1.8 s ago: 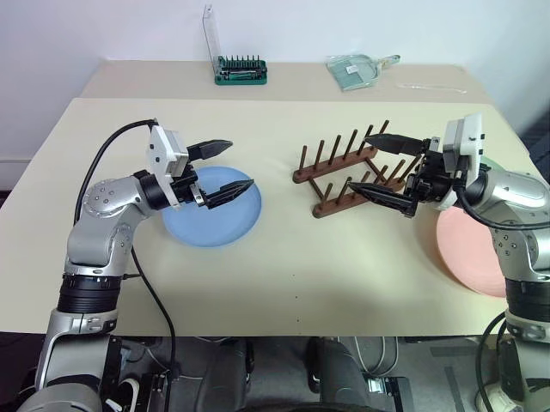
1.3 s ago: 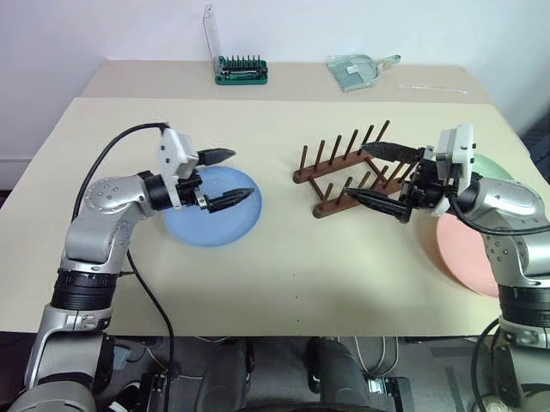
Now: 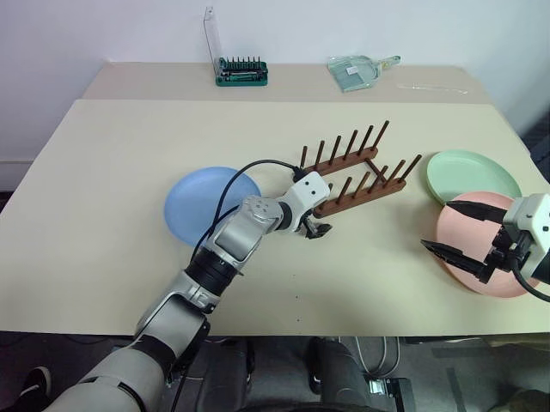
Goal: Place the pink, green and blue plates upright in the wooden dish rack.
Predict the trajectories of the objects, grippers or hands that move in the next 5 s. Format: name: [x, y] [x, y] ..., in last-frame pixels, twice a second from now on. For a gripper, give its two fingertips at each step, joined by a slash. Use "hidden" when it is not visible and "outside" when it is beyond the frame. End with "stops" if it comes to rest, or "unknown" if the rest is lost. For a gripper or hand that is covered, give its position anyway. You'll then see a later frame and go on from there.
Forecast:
wooden dish rack: [351, 174] [349, 174] [350, 181] [354, 191] [359, 197] [359, 197] [359, 197] [355, 187] [353, 173] [354, 167] [354, 168]
left gripper: [321, 206]/[332, 227] [325, 207]/[335, 218] [315, 211]/[323, 222] [308, 211]/[317, 229] [308, 198]/[319, 229] [316, 215]/[323, 236] [324, 233]/[327, 243] [329, 223]/[331, 228] [320, 200]/[322, 205] [324, 195]/[326, 200] [308, 166]/[316, 192]
right gripper: [445, 203]/[420, 241] [446, 195]/[419, 233] [444, 191]/[417, 229] [441, 189]/[415, 227] [431, 193]/[410, 229] [413, 211]/[399, 234] [394, 230]/[389, 239] [382, 220]/[379, 224] [376, 202]/[373, 206] [375, 198]/[372, 201] [417, 189]/[399, 209]

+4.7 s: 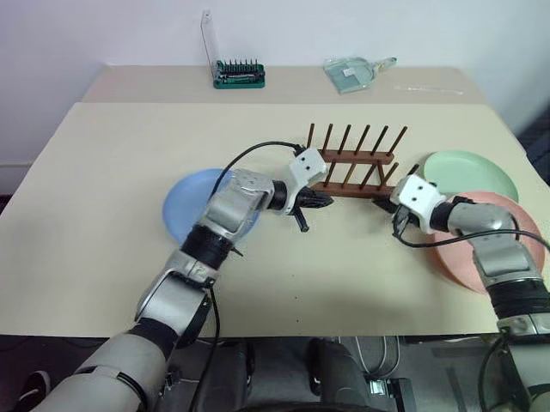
pink plate: [488, 243] [492, 245] [492, 242] [493, 239] [489, 207] [500, 85] [471, 84] [437, 119] [415, 139] [416, 139] [404, 136]
green plate: [471, 186] [473, 187] [476, 183] [478, 179] [472, 185] [470, 187] [470, 187] [470, 187] [470, 187] [470, 187] [458, 181]
left gripper: [331, 197]/[333, 202] [293, 145]/[304, 185] [291, 155]/[298, 198] [289, 165]/[293, 210] [289, 164]/[293, 210] [289, 157]/[294, 203] [285, 156]/[292, 201] [278, 159]/[287, 204] [278, 160]/[287, 204] [279, 163]/[289, 208] [292, 151]/[302, 197]
right gripper: [375, 197]/[372, 201] [445, 184]/[417, 215] [455, 222]/[437, 241] [465, 260]/[458, 268] [478, 236]/[470, 241] [533, 75]/[525, 78] [511, 70]/[504, 72] [468, 111]/[462, 112] [447, 117]/[439, 118] [502, 113]/[476, 118] [465, 187]/[439, 211]

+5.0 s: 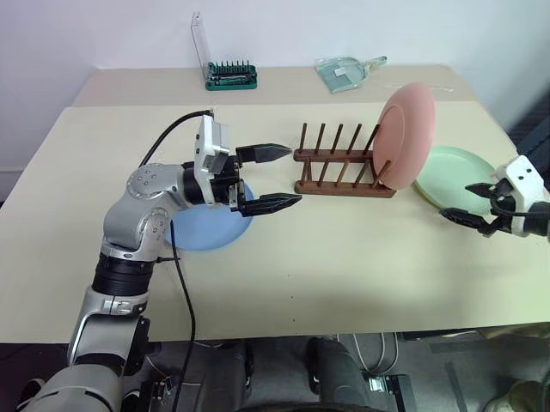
pink plate: [404, 136] [407, 136] [403, 135] [415, 138] [415, 138] [415, 138] [415, 138] [415, 138] [416, 136] [413, 135] [419, 137]
green plate: [458, 181] [470, 180] hidden [438, 19] [405, 83] [384, 119] [376, 136] [374, 135] [374, 134] [371, 132] [376, 134]
left gripper: [292, 151]/[302, 197] [292, 159]/[302, 205] [294, 152]/[305, 198] [293, 152]/[305, 197] [292, 154]/[303, 200] [290, 158]/[301, 203] [290, 157]/[302, 203] [282, 159]/[294, 201] [220, 163]/[231, 187] [165, 180]/[171, 188] [182, 207]/[179, 209]
right gripper: [465, 187]/[439, 211] [450, 200]/[443, 206] outside [498, 0]/[488, 0] [432, 65]/[424, 67] [402, 109]/[395, 110] [400, 98]/[391, 99] [430, 57]/[411, 71] [390, 110]/[380, 141] [353, 147]/[352, 183] [356, 142]/[352, 178]

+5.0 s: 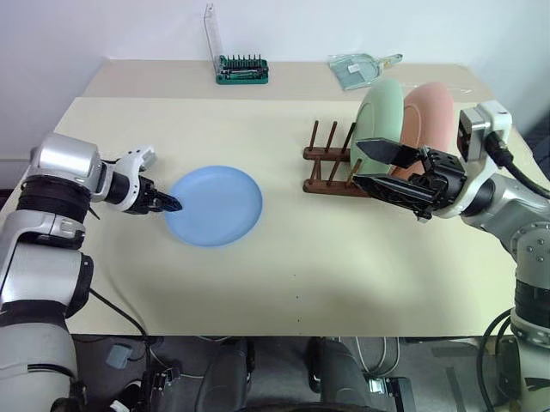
pink plate: [419, 137] [418, 136] [418, 137] [417, 137] [417, 136] [410, 135] stops
blue plate: [213, 206] [215, 176] [245, 85] [281, 48] [318, 10] hidden hidden [342, 21] [326, 78] [333, 82] [329, 120]
left gripper: [182, 207]/[179, 209] [175, 173]/[173, 176] [195, 97]/[194, 102] [226, 65]/[226, 71] [256, 33]/[258, 40] [261, 32]/[258, 38] [243, 45]/[239, 53] [205, 100]/[230, 129] [204, 129]/[222, 164] [208, 128]/[228, 166] [207, 126]/[229, 163]
right gripper: [356, 142]/[352, 178] [368, 133]/[362, 168] [350, 105]/[344, 136] [326, 93]/[325, 113] [302, 81]/[306, 89] [327, 34]/[327, 42] [360, 0]/[351, 0] [370, 8]/[361, 8] [343, 42]/[335, 43] [349, 48]/[341, 49] [339, 87]/[333, 88]

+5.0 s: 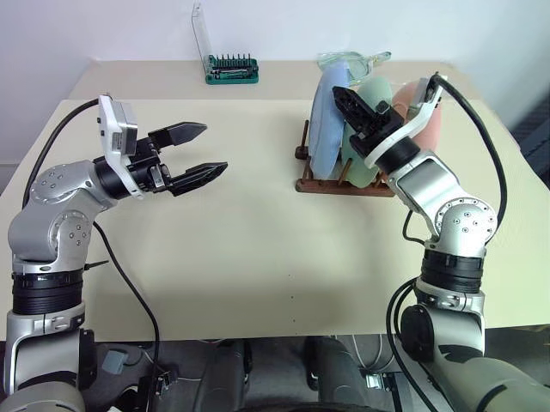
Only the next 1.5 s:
left gripper: [207, 126]/[229, 163] [207, 125]/[229, 161] [212, 124]/[233, 161] [210, 163]/[225, 203]
right gripper: [339, 87]/[333, 88] [334, 74]/[321, 74] [359, 27]/[350, 26] [383, 161]/[384, 210]

